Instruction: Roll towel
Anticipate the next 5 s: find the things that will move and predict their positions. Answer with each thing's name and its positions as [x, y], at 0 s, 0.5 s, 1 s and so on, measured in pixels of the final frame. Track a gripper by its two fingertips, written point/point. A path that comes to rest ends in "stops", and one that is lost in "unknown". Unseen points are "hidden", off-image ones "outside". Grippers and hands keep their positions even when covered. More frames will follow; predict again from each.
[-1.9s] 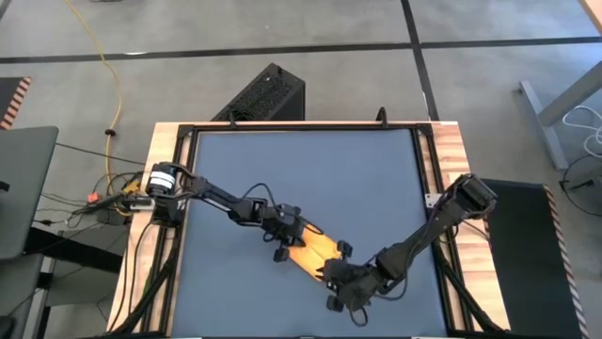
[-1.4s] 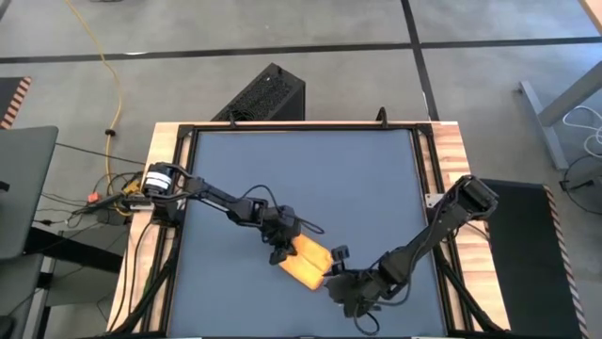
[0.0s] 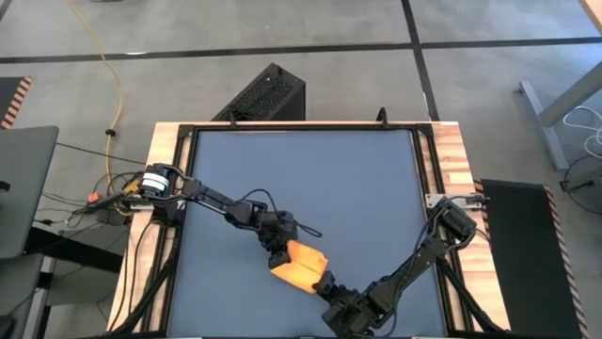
orange towel: [299, 266] [299, 266] [299, 266] [301, 268] [306, 267] [312, 266] [316, 265] [315, 265] [315, 265] [315, 265] [305, 266]
robot's left gripper: [282, 267]/[282, 267] [282, 267]/[282, 267] [283, 266]/[283, 266] [287, 256]/[287, 256] [299, 243]/[299, 243] [293, 274]/[293, 274] [296, 251]/[295, 253] [293, 249]/[291, 261] [300, 250]/[297, 264] [298, 261]/[298, 261] [288, 264]/[288, 264]
robot's right gripper: [316, 292]/[312, 285] [312, 291]/[307, 286] [307, 288]/[307, 287] [315, 290]/[315, 290] [318, 291]/[319, 290] [320, 285]/[320, 285] stops

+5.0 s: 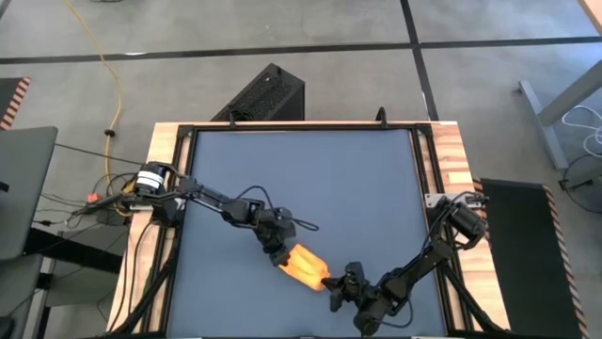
robot's left gripper: [288, 264]/[288, 264] [294, 262]/[294, 266] [289, 247]/[289, 252] [294, 253]/[287, 264] [289, 259]/[282, 266] [293, 258]/[286, 264] [300, 255]/[294, 262] [298, 263]/[298, 263] [297, 265]/[296, 266] [294, 266]/[294, 266] [292, 264]/[291, 265]
robot's right gripper: [324, 284]/[324, 284] [324, 283]/[324, 283] [324, 283]/[324, 283] [324, 282]/[324, 282] [323, 281]/[323, 281] [323, 281]/[323, 281] [322, 279]/[322, 279] [323, 287]/[325, 285] [336, 290]/[341, 283] [312, 290]/[314, 283] [312, 280]/[313, 278]

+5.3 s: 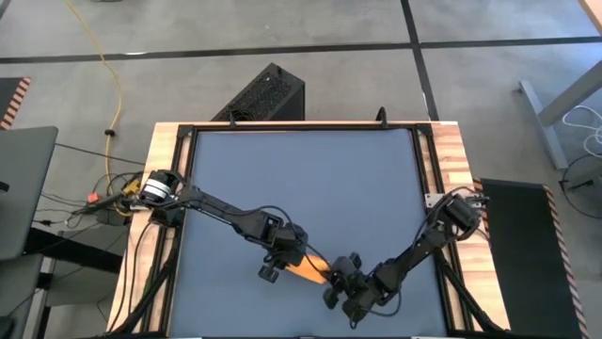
orange towel: [307, 267] [307, 266] [309, 270] [307, 270] [303, 268] [296, 257] [277, 232] [253, 220] [241, 231] [229, 243] [225, 245]
robot's left gripper: [293, 261]/[290, 265] [300, 249]/[296, 260] [312, 259]/[307, 272] [314, 258]/[308, 271] [310, 254]/[307, 267] [296, 258]/[296, 260] [286, 227]/[286, 227] [243, 220]/[243, 220] [235, 240]/[235, 240] [230, 244]/[231, 244] [227, 244]/[227, 244]
robot's right gripper: [321, 273]/[322, 273] [322, 276]/[323, 276] [319, 280]/[320, 279] [320, 280]/[321, 278] [330, 292]/[331, 288] [331, 292]/[332, 288] [330, 290]/[331, 287] [322, 276]/[323, 273] [300, 271]/[301, 268] [297, 270]/[298, 267] [300, 276]/[301, 273]

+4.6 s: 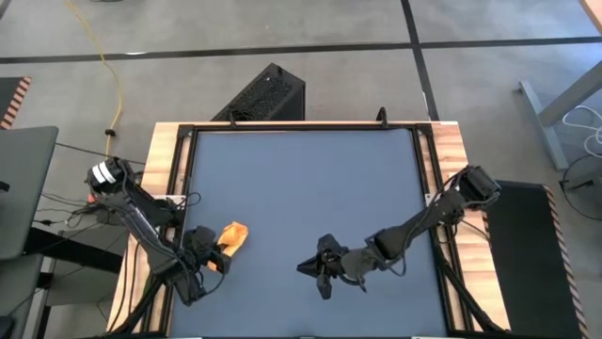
orange towel: [227, 245] [225, 245] [225, 243] [224, 240] [222, 239] [221, 241] [218, 244] [214, 248] [211, 250] [210, 245] [212, 243]
robot's left gripper: [229, 243]/[229, 244] [227, 244]/[227, 244] [225, 243]/[226, 243] [224, 236]/[225, 237] [221, 234]/[221, 235] [221, 235]/[222, 236] [213, 239]/[219, 248] [210, 240]/[214, 250] [234, 244]/[235, 250] [230, 225]/[230, 225] [217, 223]/[217, 223]
robot's right gripper: [297, 271]/[298, 268] [301, 277]/[301, 274] [299, 278]/[299, 275] [303, 287]/[303, 284] [303, 288]/[304, 285] [304, 288]/[304, 285] [304, 288]/[304, 285] [304, 288]/[304, 285] [304, 288]/[305, 285] [305, 291]/[306, 288] [308, 295]/[309, 292]

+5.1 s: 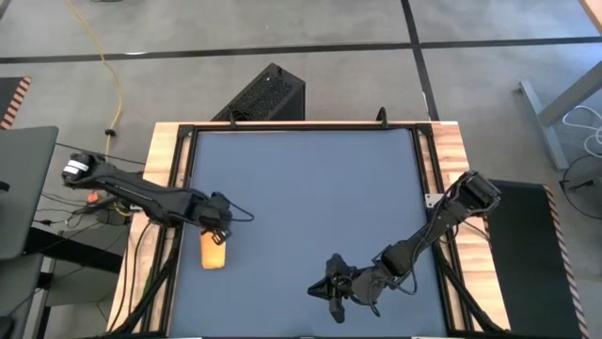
orange towel: [213, 244] [214, 244] [216, 251] [213, 274] [209, 285] stops
robot's left gripper: [221, 222]/[221, 222] [220, 229]/[220, 229] [222, 252]/[222, 252] [216, 278]/[216, 278] [214, 282]/[214, 282] [213, 267]/[213, 267] [210, 262]/[210, 262] [232, 242]/[232, 242] [250, 201]/[250, 201] [229, 180]/[229, 180] [233, 187]/[233, 187]
robot's right gripper: [308, 295]/[309, 291] [305, 287]/[306, 284] [304, 286]/[305, 283] [304, 287]/[305, 284] [302, 282]/[303, 279] [301, 283]/[302, 280] [302, 283]/[302, 280] [297, 261]/[298, 258] [291, 213]/[291, 213] [326, 181]/[326, 180] [343, 180]/[343, 179]

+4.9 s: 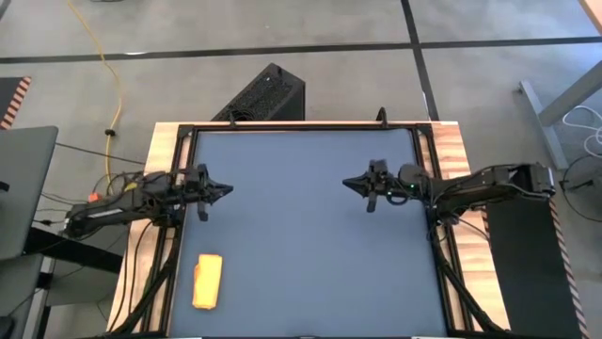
robot's right gripper: [341, 182]/[341, 182] [351, 179]/[351, 179] [355, 186]/[355, 186] [364, 186]/[364, 185] [373, 182]/[373, 182] stops

